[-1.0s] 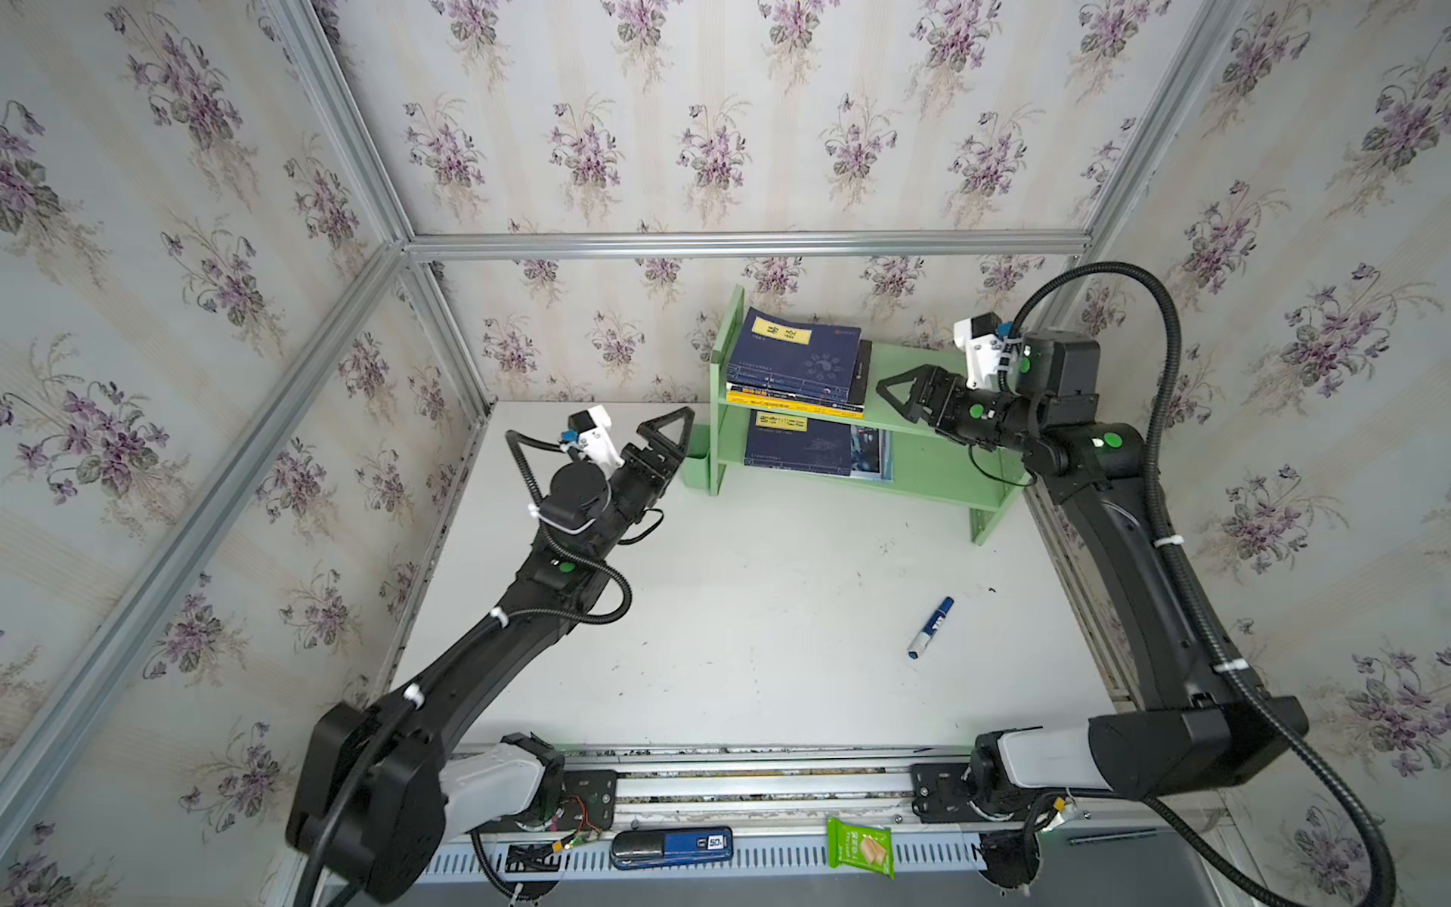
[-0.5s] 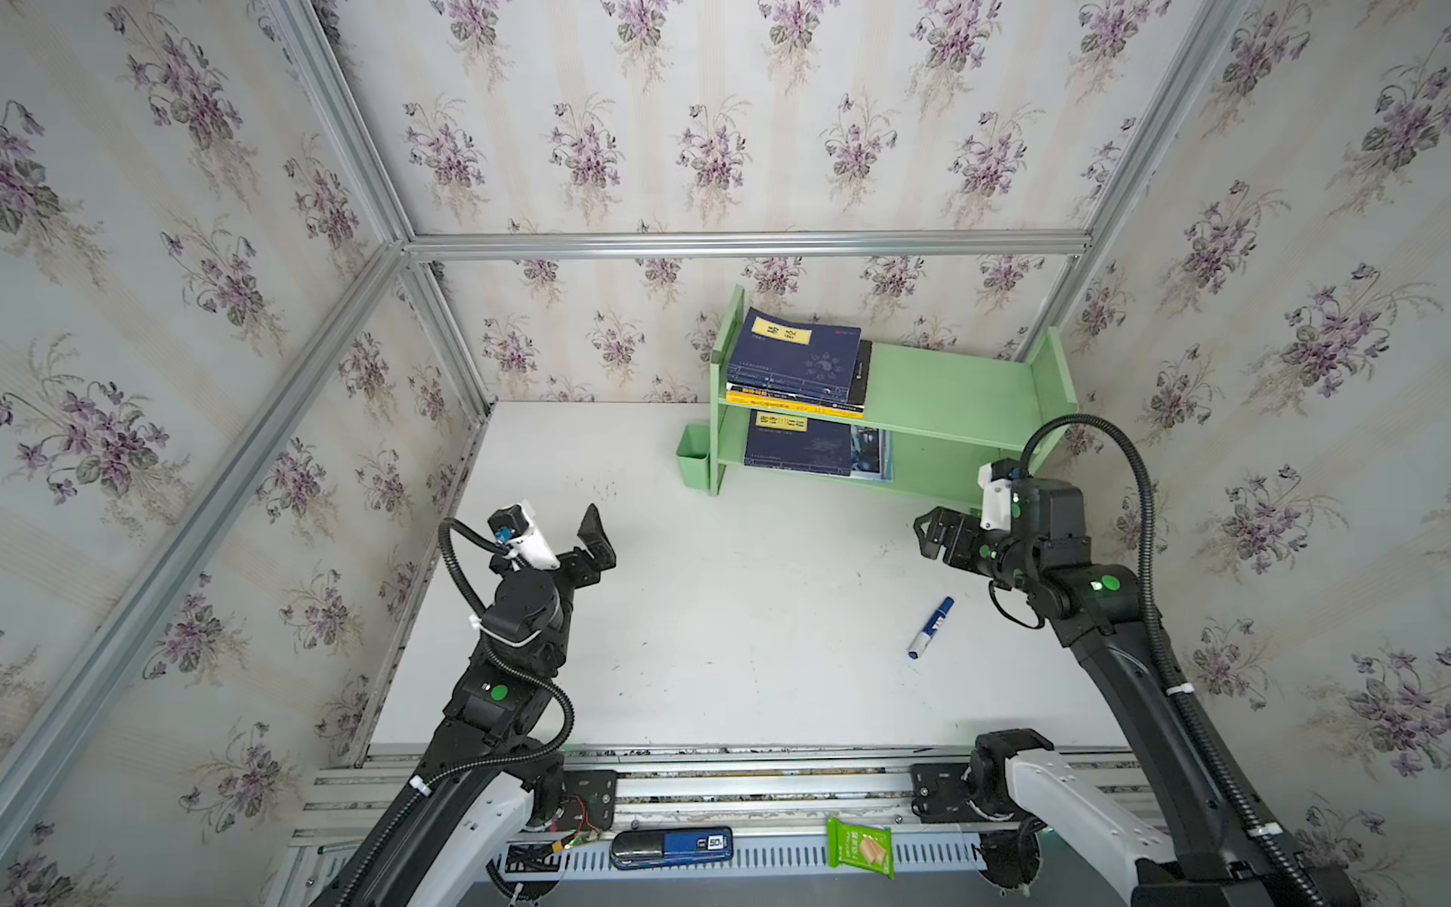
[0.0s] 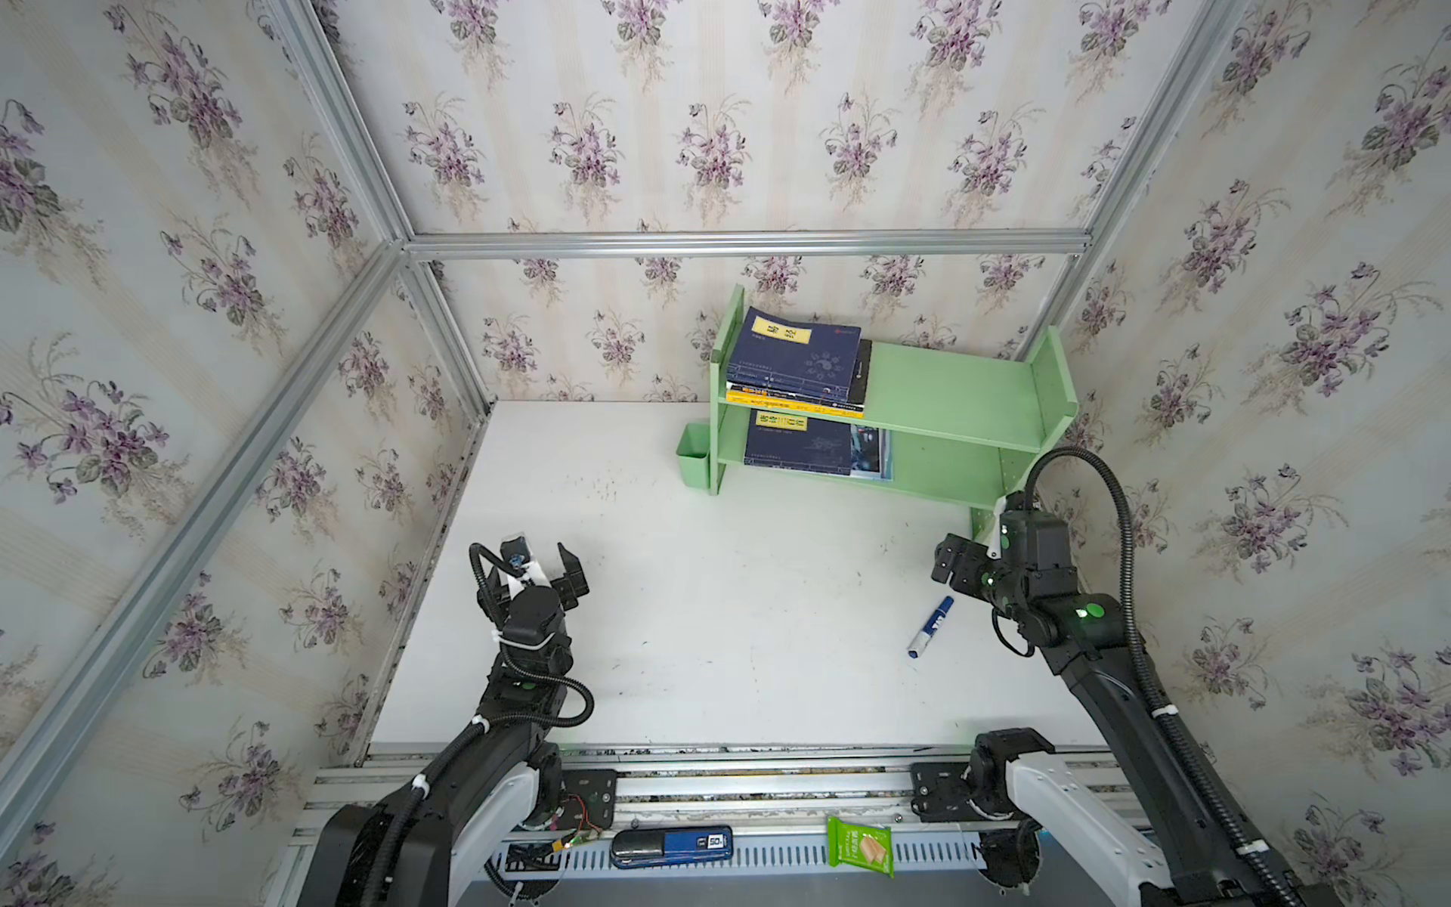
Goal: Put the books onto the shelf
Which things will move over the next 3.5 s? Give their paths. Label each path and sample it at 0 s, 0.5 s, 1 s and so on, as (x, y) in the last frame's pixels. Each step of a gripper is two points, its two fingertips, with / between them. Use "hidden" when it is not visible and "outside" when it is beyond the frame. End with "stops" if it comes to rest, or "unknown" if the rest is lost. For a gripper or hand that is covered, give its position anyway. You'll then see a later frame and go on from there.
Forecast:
robot's left gripper: (500, 568)/(561, 548) (517, 544)/(576, 531) (530, 525)/(588, 518) stops
robot's right gripper: (939, 549)/(996, 569) (954, 547)/(1018, 570) (942, 549)/(1005, 560) (912, 536)/(970, 537) (908, 513)/(965, 515) stops

